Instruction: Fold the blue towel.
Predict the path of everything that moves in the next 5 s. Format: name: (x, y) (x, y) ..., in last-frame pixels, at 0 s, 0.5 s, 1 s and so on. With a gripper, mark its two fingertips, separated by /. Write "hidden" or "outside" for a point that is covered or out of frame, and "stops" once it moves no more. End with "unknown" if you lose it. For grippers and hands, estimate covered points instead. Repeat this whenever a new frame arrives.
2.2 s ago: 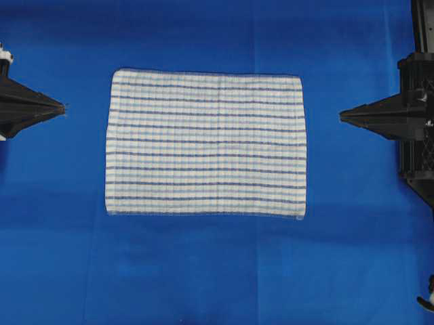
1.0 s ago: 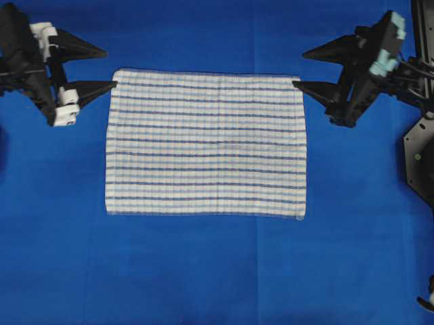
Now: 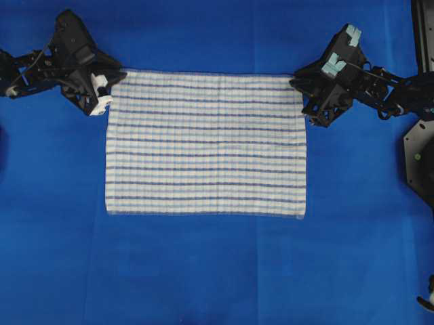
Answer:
blue-striped white towel: (206, 144) (206, 143) (206, 152) (206, 161) (206, 169) (206, 174) stops
robot's left gripper: (120, 66)/(126, 76) (122, 69)/(124, 73) (122, 67)/(125, 72) (120, 103)/(122, 108) (106, 146)/(106, 152) (107, 163)/(106, 169) (115, 162)/(114, 181) (112, 144)/(111, 181) (116, 116)/(122, 149) (120, 123)/(125, 150) (125, 140)/(126, 143)
robot's right gripper: (293, 84)/(301, 74) (294, 82)/(296, 78) (295, 78)/(298, 74) (299, 107)/(301, 103) (311, 151)/(312, 147) (305, 172)/(305, 167) (297, 188)/(301, 163) (296, 187)/(301, 152) (291, 152)/(303, 121) (286, 153)/(297, 128) (288, 146)/(289, 145)

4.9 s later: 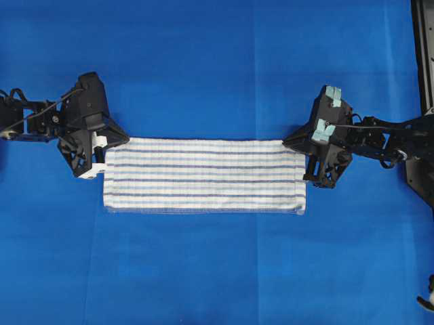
blue-striped white towel: (205, 176) (205, 177) (211, 163) (217, 145) (224, 128) (246, 118) (254, 118) (233, 124) (214, 130) (209, 135) (205, 136)
robot's left gripper: (125, 139)/(126, 142) (125, 141)/(125, 144) (124, 135)/(125, 138) (148, 163)/(148, 167) (214, 189)/(214, 192) (261, 198)/(261, 202) (271, 200)/(271, 203) (243, 197)/(243, 201) (215, 193)/(215, 196) (211, 182)/(211, 213) (168, 177)/(167, 218)
robot's right gripper: (288, 146)/(289, 145) (289, 146)/(290, 144) (298, 140)/(298, 138) (285, 116)/(286, 114) (261, 60)/(262, 58) (257, 25)/(258, 23) (253, 22)/(254, 20) (216, 31)/(217, 29) (192, 38)/(193, 37) (189, 52)/(196, 34) (194, 60)/(207, 23)

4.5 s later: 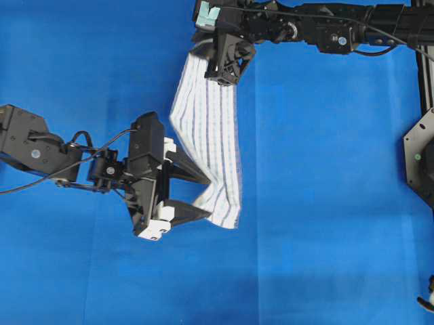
blue-striped white towel: (209, 135) (205, 136) (201, 136) (201, 136) (201, 136) (201, 136) (202, 133) (202, 129) (203, 128) (203, 141) (203, 165)
robot's left gripper: (210, 181)/(210, 215) (166, 175)/(165, 215) (149, 92)/(157, 129) (145, 69)/(156, 105) (158, 26)/(176, 56) (166, 27)/(184, 53) (177, 45)/(179, 49) (182, 41)/(184, 44) (182, 29)/(184, 33) (187, 81)/(188, 85) (188, 165)/(188, 170)
robot's right gripper: (188, 54)/(196, 31) (196, 59)/(210, 23) (241, 57)/(259, 21) (248, 56)/(267, 22) (232, 47)/(254, 19) (227, 55)/(251, 32) (230, 53)/(234, 50) (231, 52)/(234, 49) (238, 38)/(241, 35) (240, 80)/(243, 76) (242, 147)/(244, 143)

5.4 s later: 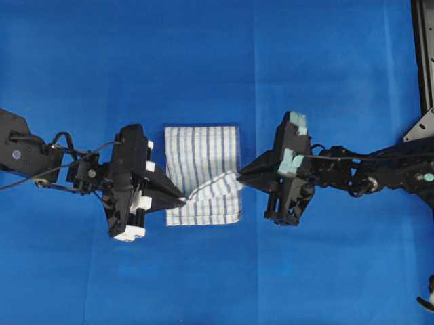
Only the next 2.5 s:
robot's left gripper: (184, 197)/(184, 203) (183, 215)/(182, 220) (181, 209)/(180, 222) (169, 185)/(164, 227) (137, 162)/(128, 206) (89, 137)/(78, 183)
robot's right gripper: (241, 178)/(243, 173) (238, 195)/(239, 190) (235, 206)/(241, 185) (240, 213)/(246, 172) (292, 180)/(293, 132) (337, 167)/(336, 122)

